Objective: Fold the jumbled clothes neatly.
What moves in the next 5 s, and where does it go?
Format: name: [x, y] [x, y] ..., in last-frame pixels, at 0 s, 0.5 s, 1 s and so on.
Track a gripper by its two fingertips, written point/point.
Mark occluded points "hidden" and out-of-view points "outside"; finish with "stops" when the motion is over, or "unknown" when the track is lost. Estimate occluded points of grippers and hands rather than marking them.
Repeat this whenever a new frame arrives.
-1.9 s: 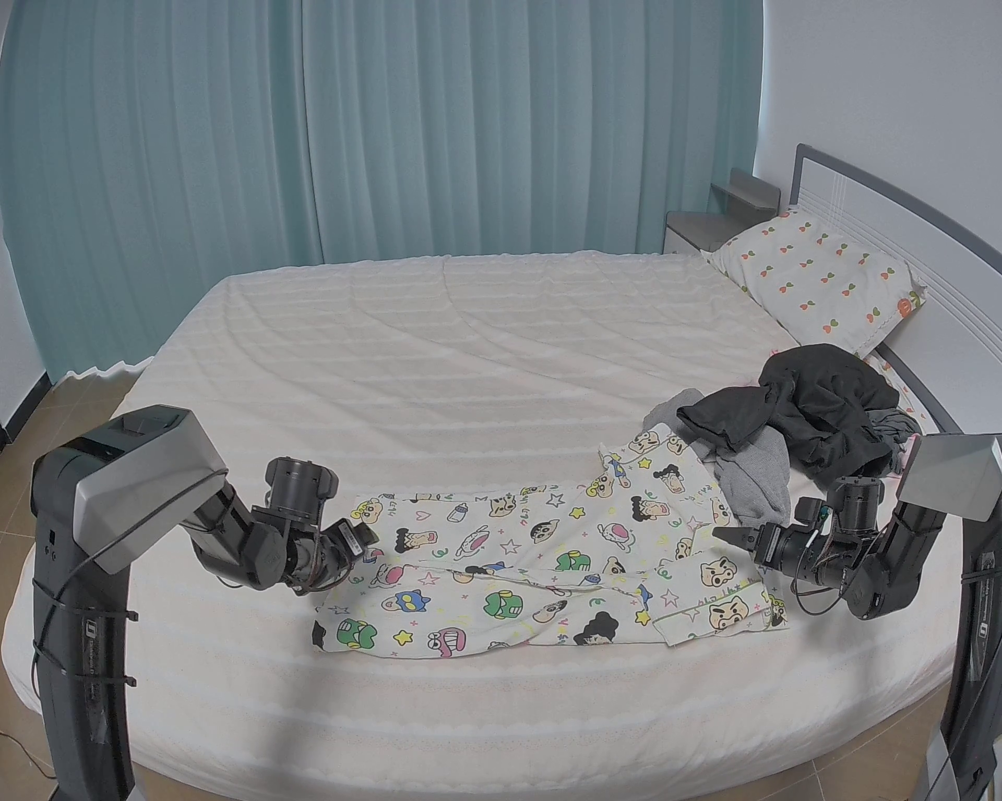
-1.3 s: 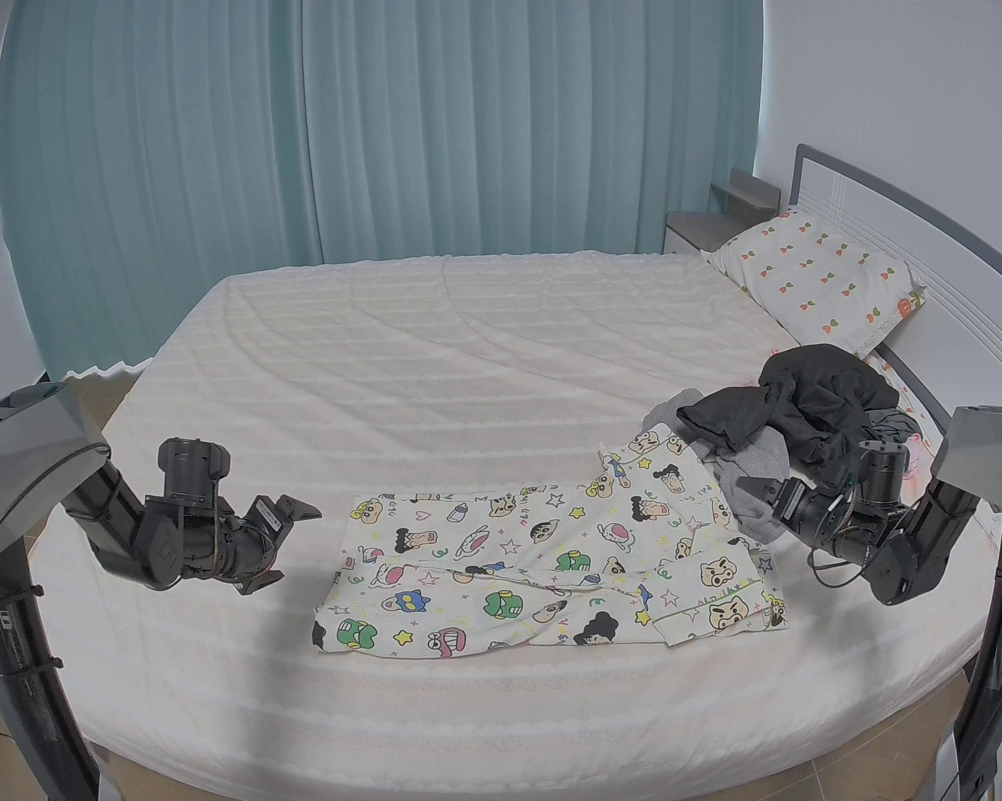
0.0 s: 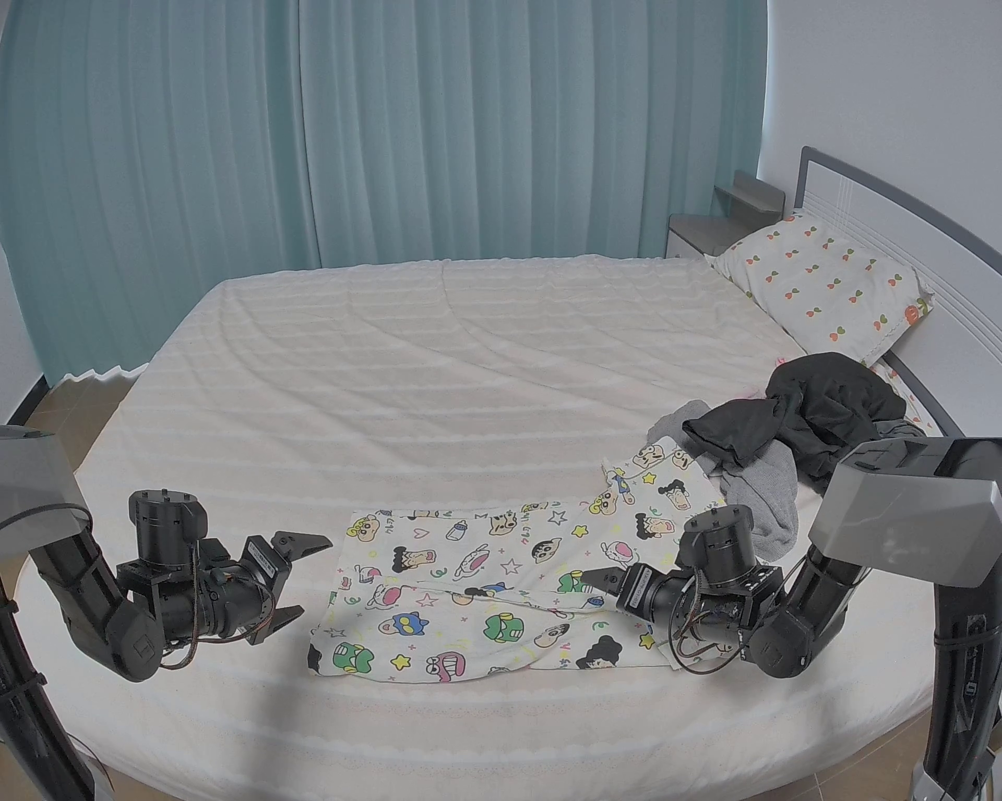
robot's left gripper: [302, 607]/[328, 544] [308, 608]/[336, 548] [311, 613]/[340, 553] [311, 613]/[340, 554] [309, 598]/[353, 557] [316, 593]/[373, 583] [332, 604]/[387, 601] [348, 608]/[380, 606] [352, 609]/[354, 608] [341, 601]/[359, 599] [330, 600]/[385, 595]
robot's right gripper: [584, 578]/[639, 607] [566, 590]/[624, 617] [564, 573]/[625, 601] [560, 552]/[620, 582] [590, 569]/[652, 595] [647, 591]/[708, 613] [665, 604]/[722, 623] [660, 579]/[716, 593] [660, 584]/[717, 598] [658, 590]/[715, 604] [657, 592]/[714, 606]

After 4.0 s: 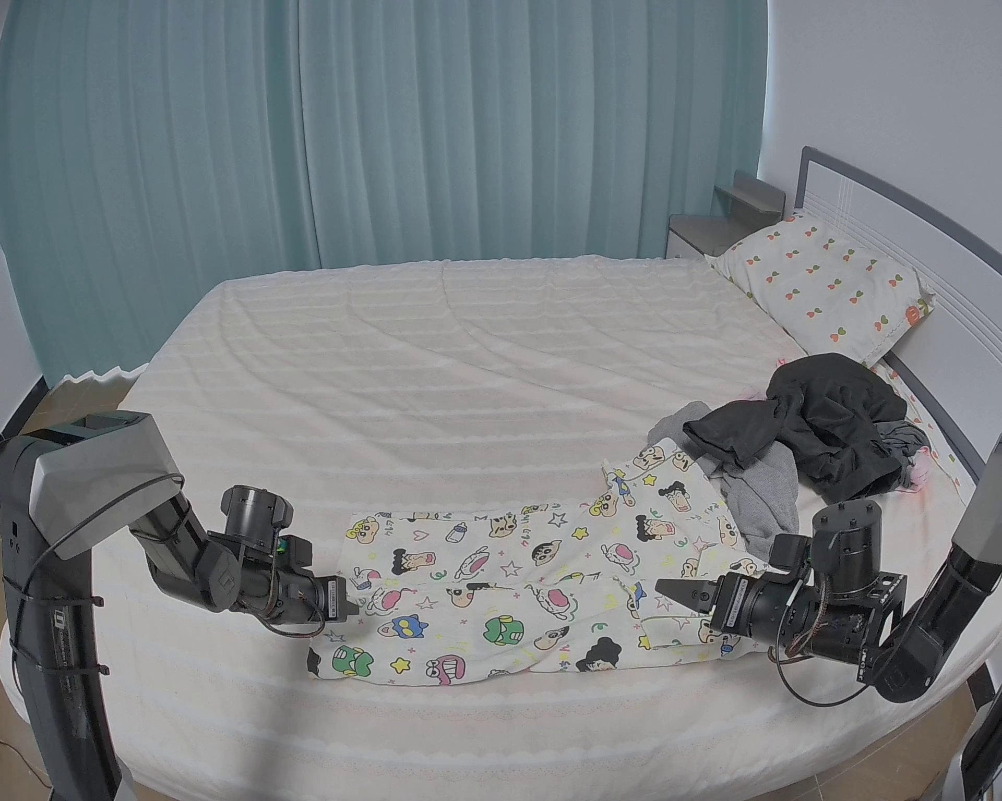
robot's left gripper: [352, 609]/[354, 608] [341, 601]/[359, 599] [330, 600]/[385, 595] [354, 613]/[356, 613] [339, 622]/[342, 623] [304, 621]/[363, 624] [280, 622]/[332, 606] [266, 644]/[312, 614] [266, 644]/[306, 606] [272, 655]/[310, 617] [278, 665]/[316, 627]
robot's right gripper: [660, 584]/[717, 598] [658, 590]/[715, 604] [657, 592]/[714, 606] [658, 593]/[714, 607] [659, 596]/[715, 609] [666, 594]/[723, 609] [731, 599]/[783, 625] [737, 633]/[790, 651] [683, 599]/[735, 630] [668, 575]/[712, 616] [692, 613]/[736, 648]

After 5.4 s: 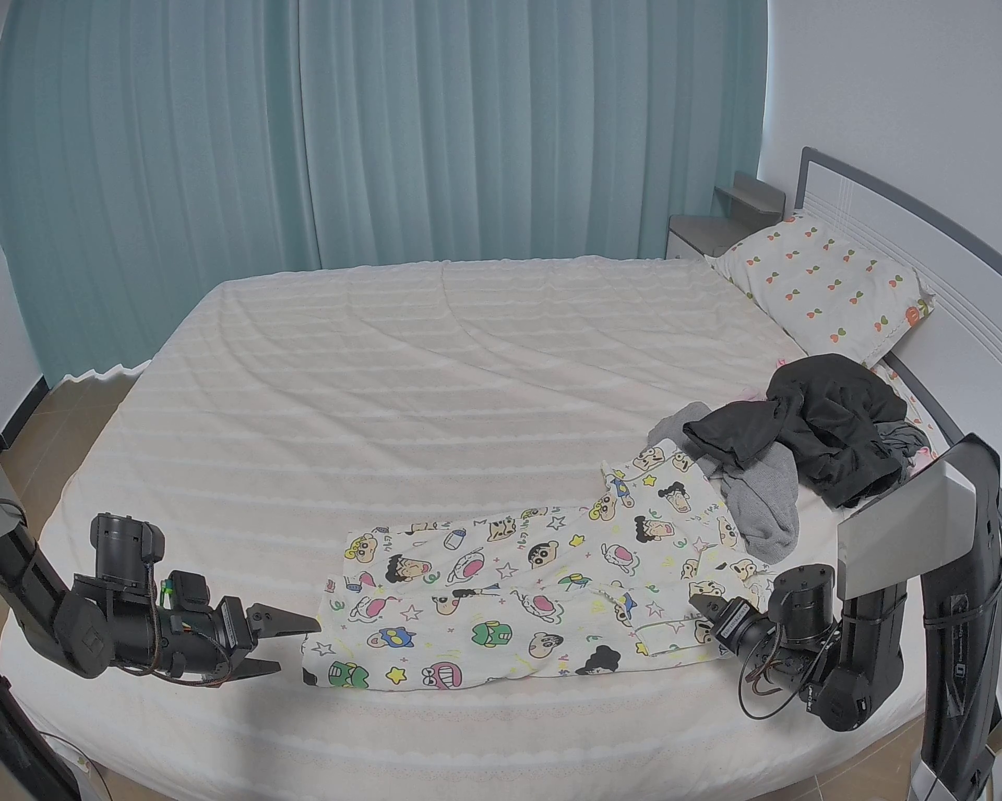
robot's left gripper: [279, 667]/[317, 629] [279, 669]/[317, 631] [280, 671]/[318, 633] [281, 674]/[319, 637] [286, 676]/[324, 638] [312, 700]/[363, 658] [354, 684]/[413, 645] [340, 700]/[400, 666] [327, 675]/[385, 641] [350, 662]/[353, 660] [348, 656]/[351, 655]
robot's right gripper: [698, 598]/[737, 633] [721, 620]/[723, 622] [728, 629]/[730, 631] [722, 644]/[724, 646] [706, 622]/[756, 652] [707, 631]/[756, 663] [702, 638]/[751, 671] [700, 639]/[749, 671] [699, 638]/[748, 670] [702, 635]/[748, 671] [702, 617]/[745, 655]

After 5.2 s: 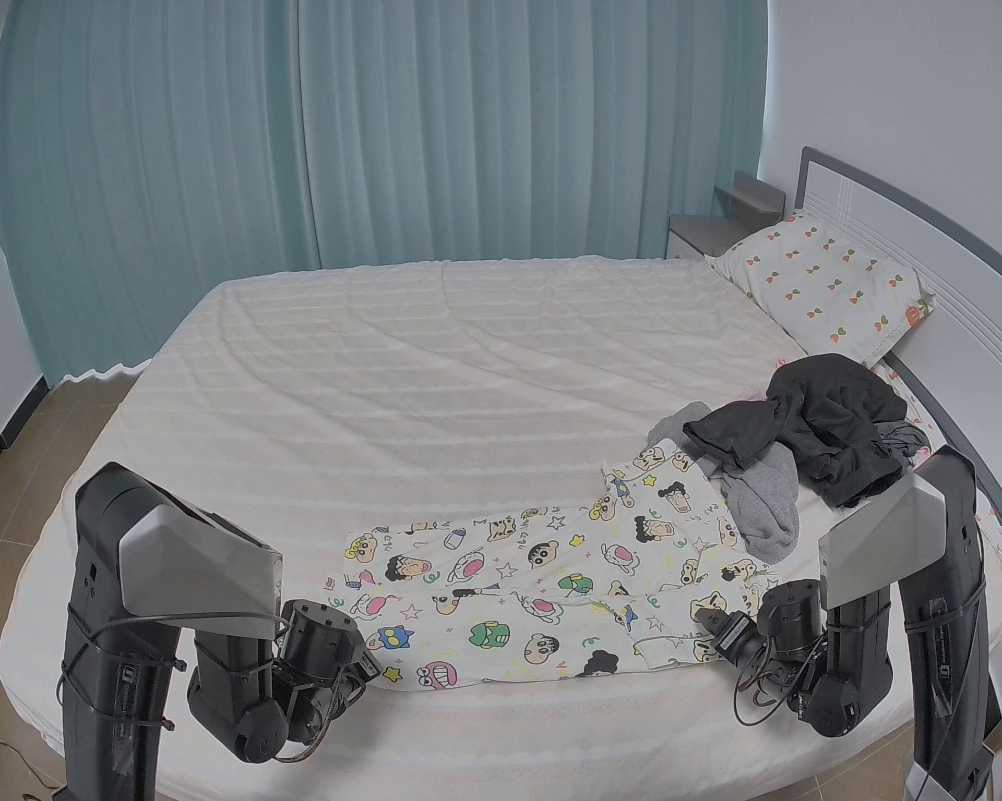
white cartoon-print pajama shirt: [559, 590] [559, 591] [557, 594] [554, 601] [551, 610] [543, 627] [540, 633] stops
robot's left gripper: [348, 656]/[351, 654] [348, 656]/[351, 654] [346, 660]/[349, 659] [337, 667]/[340, 666] [316, 690]/[319, 689] [307, 710]/[311, 709] [276, 721]/[339, 705] [279, 693]/[337, 662] [300, 682]/[331, 637] [292, 671]/[315, 624] [292, 671]/[315, 624]
robot's right gripper: [701, 612]/[744, 650] [708, 615]/[733, 635] [725, 630]/[727, 632] [734, 641]/[737, 643] [742, 658]/[745, 659] [735, 684]/[738, 685] [710, 680]/[756, 694] [740, 666]/[800, 682] [720, 617]/[776, 627] [690, 629]/[744, 631] [677, 642]/[729, 643]

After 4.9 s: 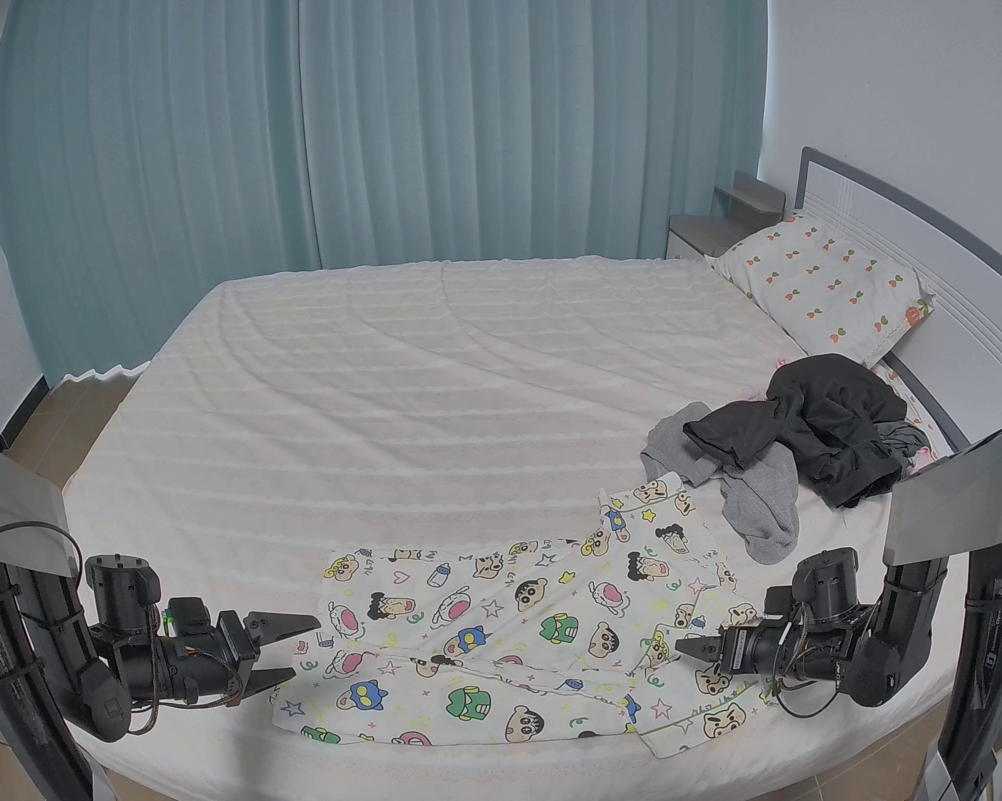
robot's left gripper: [292, 671]/[315, 624] [292, 671]/[316, 625] [292, 671]/[316, 625] [288, 665]/[313, 619] [289, 559]/[326, 520] [325, 547]/[372, 525] [325, 564]/[375, 549] [347, 564]/[370, 558] [350, 556]/[353, 555] [344, 548]/[347, 547] [342, 539]/[344, 539]
robot's right gripper: [678, 642]/[732, 643] [712, 635]/[715, 635] [727, 613]/[729, 613] [720, 610]/[738, 615] [708, 593]/[760, 607] [712, 594]/[765, 607] [709, 596]/[763, 608] [705, 581]/[759, 595] [694, 537]/[747, 554] [671, 504]/[721, 521] [658, 513]/[708, 529]

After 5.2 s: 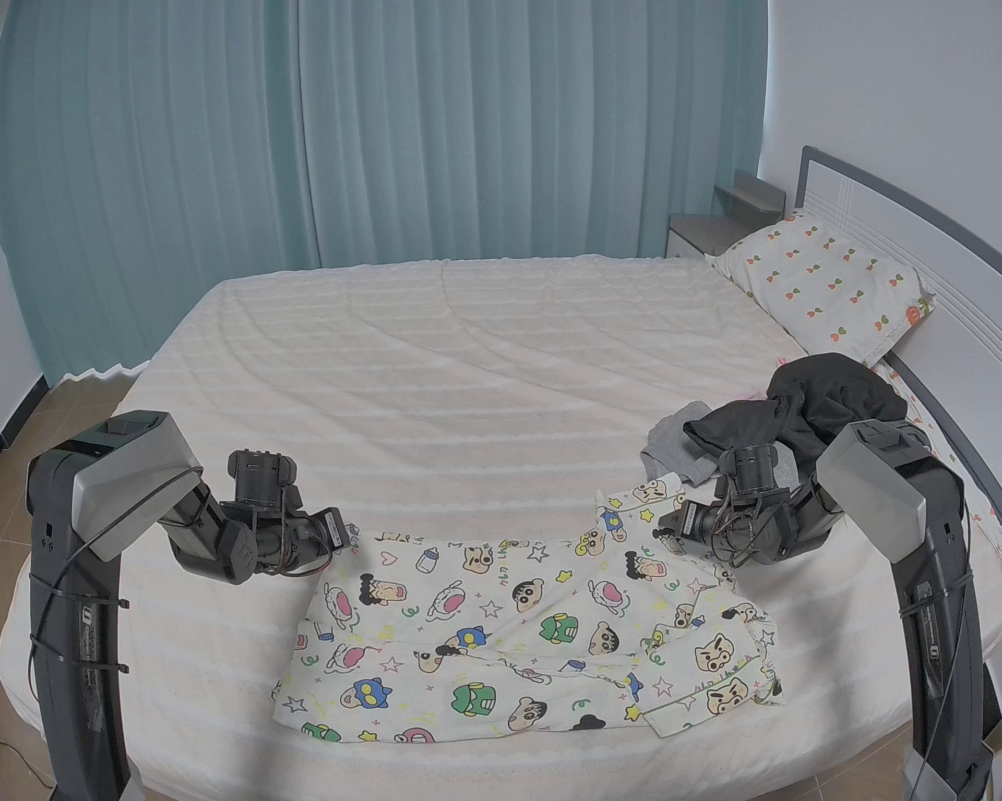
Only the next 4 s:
robot's left gripper: [342, 539]/[344, 538] [343, 541]/[345, 540] [336, 526]/[338, 525] [335, 521]/[337, 520] [334, 526]/[336, 525] [334, 528]/[336, 527] [327, 530]/[329, 529] [322, 531]/[324, 530] [319, 535]/[322, 534]
robot's right gripper: [667, 524]/[692, 532] [689, 513]/[691, 514] [697, 505]/[699, 506] [691, 517]/[699, 520] [659, 510]/[702, 524] [681, 521]/[683, 522] [685, 524]/[687, 525] [684, 526]/[686, 526] [689, 533]/[691, 533]

